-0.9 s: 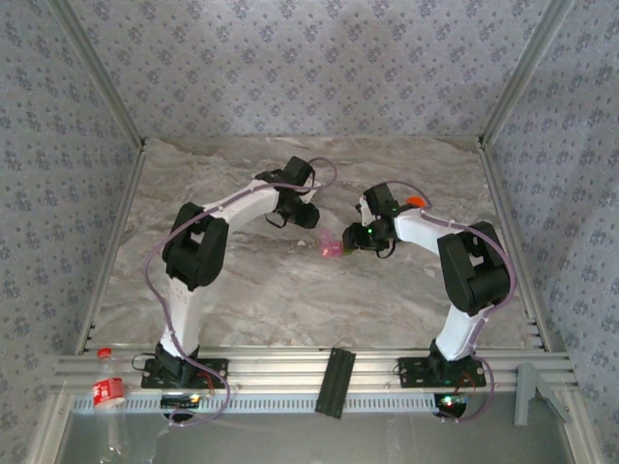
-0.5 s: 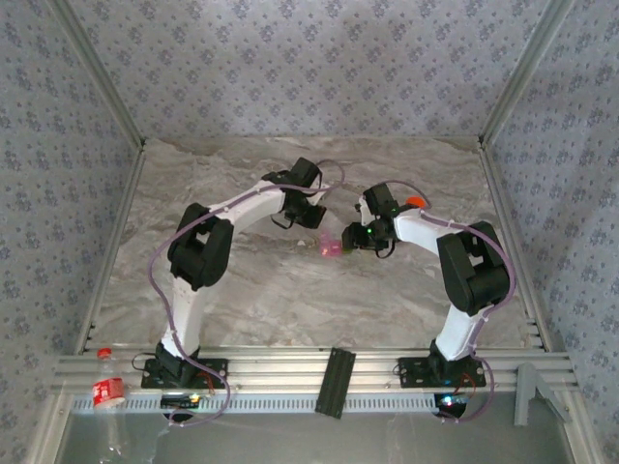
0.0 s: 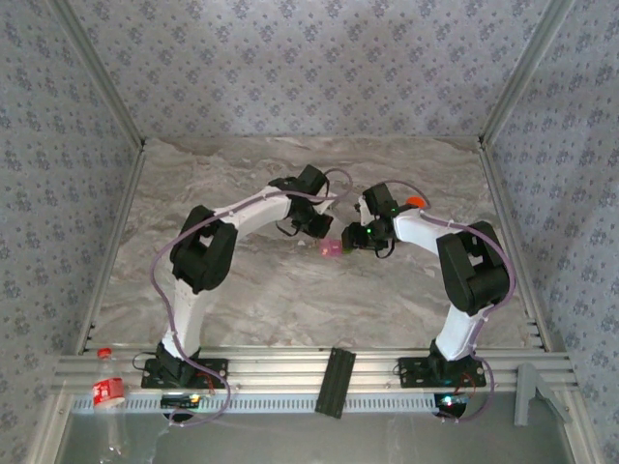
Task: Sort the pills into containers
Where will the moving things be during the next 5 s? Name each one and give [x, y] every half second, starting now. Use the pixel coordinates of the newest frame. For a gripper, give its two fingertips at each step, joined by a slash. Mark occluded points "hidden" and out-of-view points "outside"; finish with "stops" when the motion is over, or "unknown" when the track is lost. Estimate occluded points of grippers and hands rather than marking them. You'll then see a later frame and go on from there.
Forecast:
robot's left gripper: [323, 234]/[324, 234] [328, 241]/[328, 241] [327, 249]/[327, 249] [325, 251]/[326, 251] [326, 252]/[326, 252] [323, 247]/[326, 248] [298, 175]/[330, 189] [223, 167]/[261, 178] [161, 226]/[198, 224] [171, 228]/[205, 225] [176, 224]/[210, 222]
robot's right gripper: [346, 244]/[360, 245] [346, 244]/[360, 245] [346, 244]/[359, 244] [345, 243]/[359, 244] [345, 243]/[359, 244] [345, 243]/[359, 243] [348, 181]/[371, 185] [436, 143]/[470, 159] [465, 197]/[499, 215] [444, 210]/[478, 222] [421, 229]/[455, 234]

